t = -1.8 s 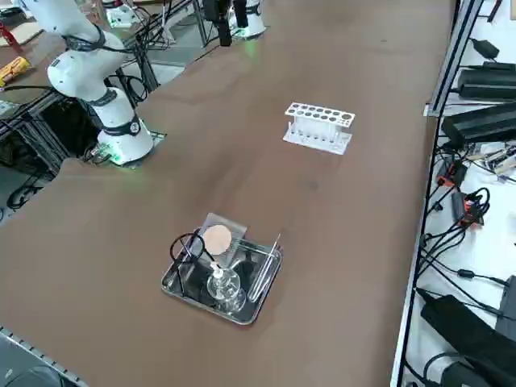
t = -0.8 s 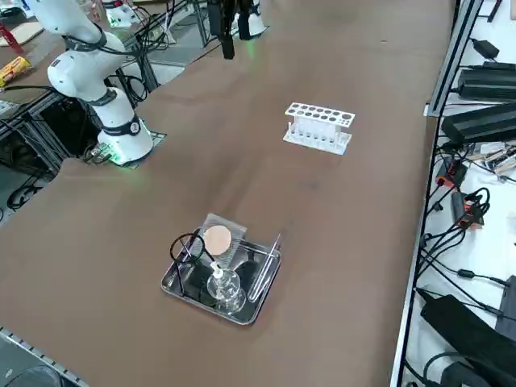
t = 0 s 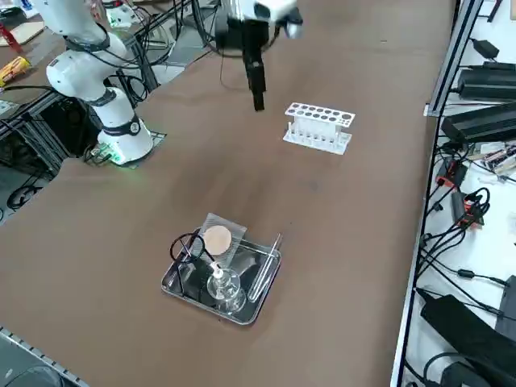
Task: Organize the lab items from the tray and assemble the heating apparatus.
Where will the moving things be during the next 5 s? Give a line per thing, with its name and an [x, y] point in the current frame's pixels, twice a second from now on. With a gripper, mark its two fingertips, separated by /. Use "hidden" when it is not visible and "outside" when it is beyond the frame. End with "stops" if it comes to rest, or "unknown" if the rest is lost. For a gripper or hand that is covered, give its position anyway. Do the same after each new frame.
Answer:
clear glass test tube: [265, 268] [265, 268] [265, 268] [265, 268] [265, 268] [265, 268] [265, 268] [265, 268] [265, 268] [266, 267] [274, 258]
gripper: [259, 108]/[254, 87] [275, 147]/[255, 129] [282, 183]/[257, 168] [288, 212]/[263, 200] [294, 231]/[270, 221] [291, 242]/[268, 232] [285, 249]/[265, 240] [286, 248]/[268, 240] [285, 249]/[269, 241] [282, 247]/[275, 244] [289, 246]/[282, 243]

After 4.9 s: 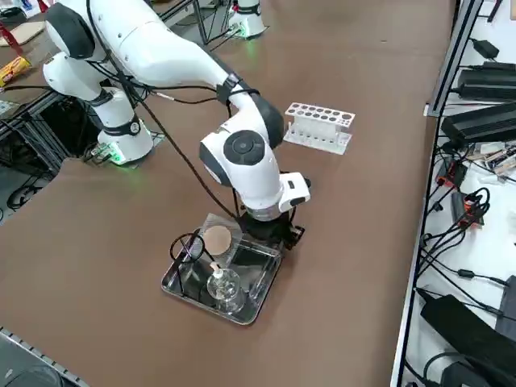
clear glass test tube: [268, 264] [289, 238] [310, 212] [328, 163] [342, 123] [345, 107] [347, 96] [346, 101] [345, 105] [343, 112] [343, 117]
gripper: [286, 247]/[280, 244] [299, 237]/[292, 235] [325, 190]/[317, 187] [341, 134]/[334, 132] [354, 90]/[346, 89] [359, 68]/[352, 66] [362, 57]/[355, 55] [360, 64]/[353, 63] [359, 69]/[352, 68] [358, 75]/[351, 74] [355, 82]/[349, 80]

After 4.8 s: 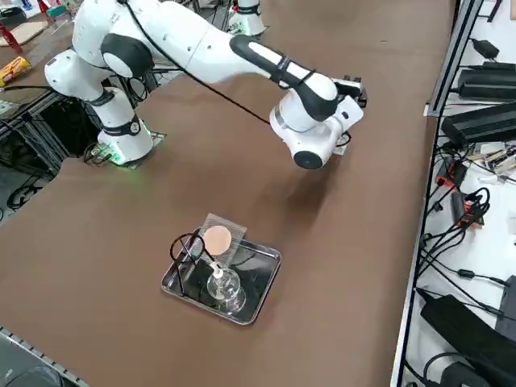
gripper: [356, 80]/[349, 79] [355, 82]/[349, 81] [355, 84]/[348, 83] [356, 87]/[344, 85] [365, 89]/[337, 83] [366, 85]/[335, 76] [345, 121]/[315, 108] [309, 168]/[281, 150] [269, 205]/[251, 176] [243, 244]/[247, 210] [234, 269]/[249, 237]

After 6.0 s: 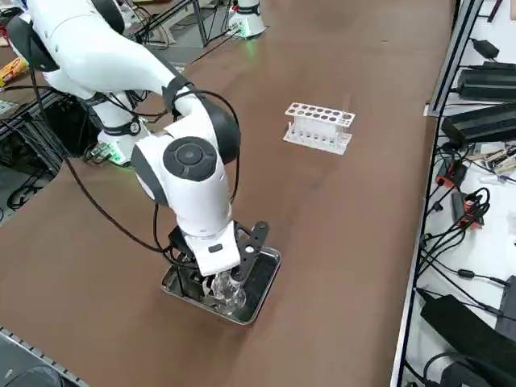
glass alcohol lamp: [223, 284] [223, 284] [223, 284] [225, 283] [229, 279] [234, 276] [240, 263] [249, 219] [258, 176] [261, 158] [259, 164]
gripper: [211, 292]/[228, 261] [209, 292]/[224, 265] [211, 291]/[224, 268] [213, 289]/[223, 270] [215, 286]/[222, 273] [220, 282]/[226, 272] [240, 267]/[245, 256] [256, 204]/[261, 194] [258, 158]/[263, 150] [254, 154]/[259, 147] [254, 162]/[258, 156]

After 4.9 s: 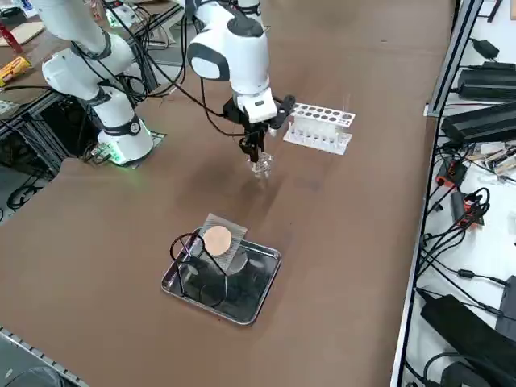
glass alcohol lamp: [260, 163] [257, 169] [256, 174] [258, 176] [259, 179] stops
gripper: [255, 160]/[259, 153] [250, 165]/[254, 159] [247, 172]/[251, 165] [250, 175]/[254, 169] [254, 178]/[259, 169] [253, 174]/[266, 154] [239, 173]/[260, 152] [216, 203]/[249, 188] [205, 224]/[238, 217] [197, 236]/[228, 231] [186, 246]/[213, 241]

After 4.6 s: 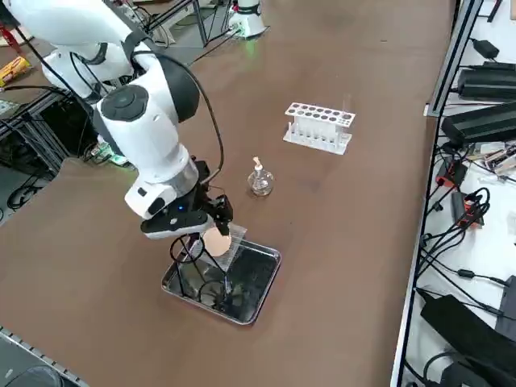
gripper: [196, 238]/[225, 234] [184, 248]/[211, 242] [187, 251]/[211, 246] [191, 252]/[210, 248] [194, 252]/[209, 249] [197, 253]/[208, 251] [200, 252]/[207, 251] [203, 251]/[208, 250] [204, 251]/[207, 250] [206, 250]/[209, 250] [211, 243]/[213, 243]

